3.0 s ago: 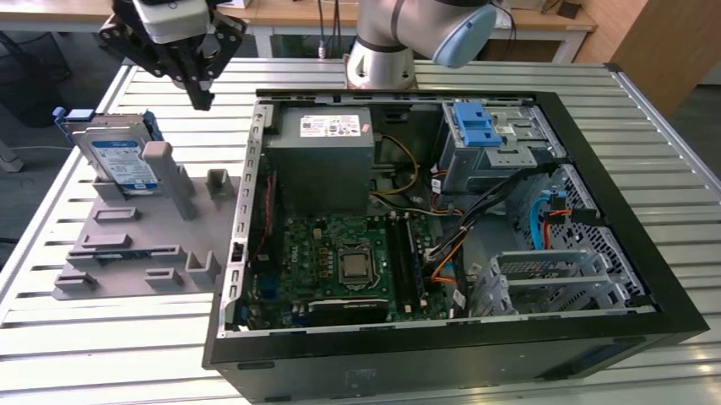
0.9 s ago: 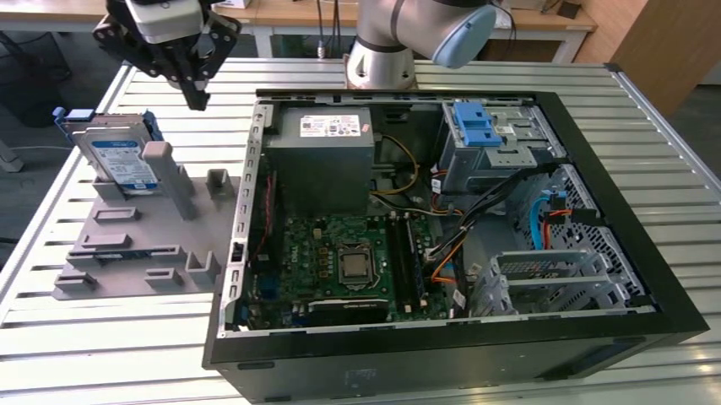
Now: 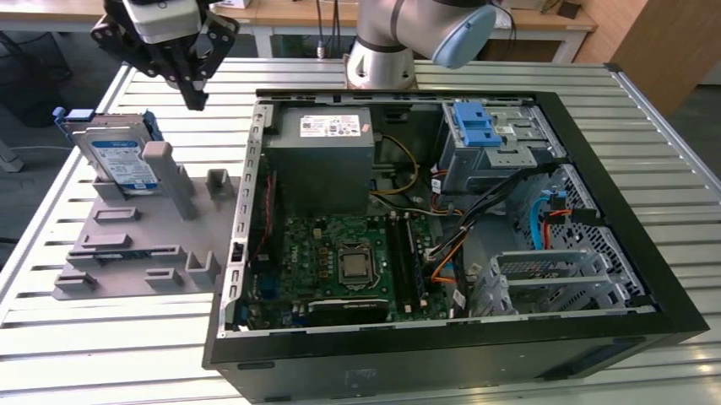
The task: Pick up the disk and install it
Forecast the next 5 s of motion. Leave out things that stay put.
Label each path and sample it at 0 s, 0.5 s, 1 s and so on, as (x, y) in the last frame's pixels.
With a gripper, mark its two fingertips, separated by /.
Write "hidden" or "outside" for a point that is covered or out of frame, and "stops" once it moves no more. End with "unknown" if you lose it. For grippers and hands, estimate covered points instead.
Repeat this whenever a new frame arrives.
gripper: (201, 108)/(201, 108) (201, 108)/(200, 108) (200, 108)/(199, 108) (198, 108)/(197, 108) (189, 104)/(188, 104) (176, 100)/(175, 100) (164, 97)/(164, 97) (157, 95)/(156, 95) stops

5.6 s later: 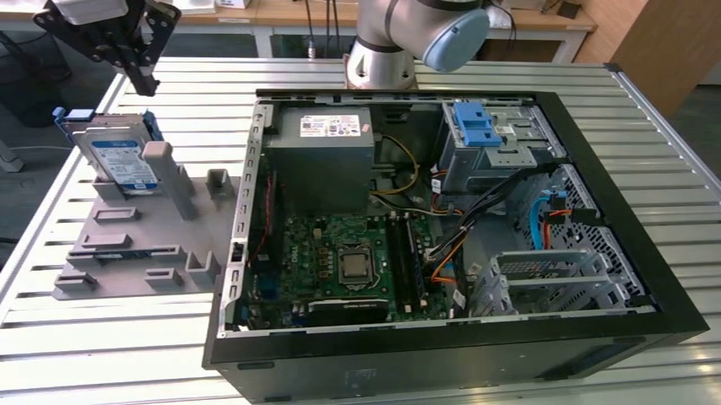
gripper: (152, 95)/(151, 95) (150, 95)/(150, 95) (150, 95)/(149, 95) (149, 95)/(149, 95) (148, 95)/(147, 95) (143, 93)/(142, 93) (135, 90)/(135, 90) (129, 89)/(128, 89) (112, 90)/(112, 90) (100, 91)/(99, 91) (98, 91)/(97, 91)

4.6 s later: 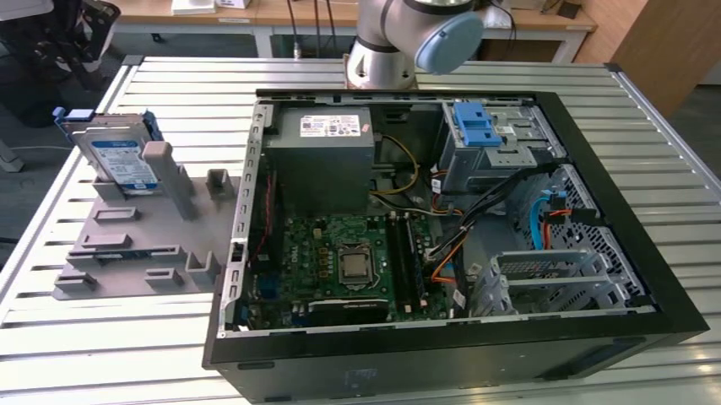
gripper: (99, 91)/(98, 91) (98, 91)/(97, 91) (97, 91)/(97, 91) (96, 91)/(96, 91) (91, 92)/(90, 92) (79, 92)/(78, 92) (70, 94)/(70, 94) stops

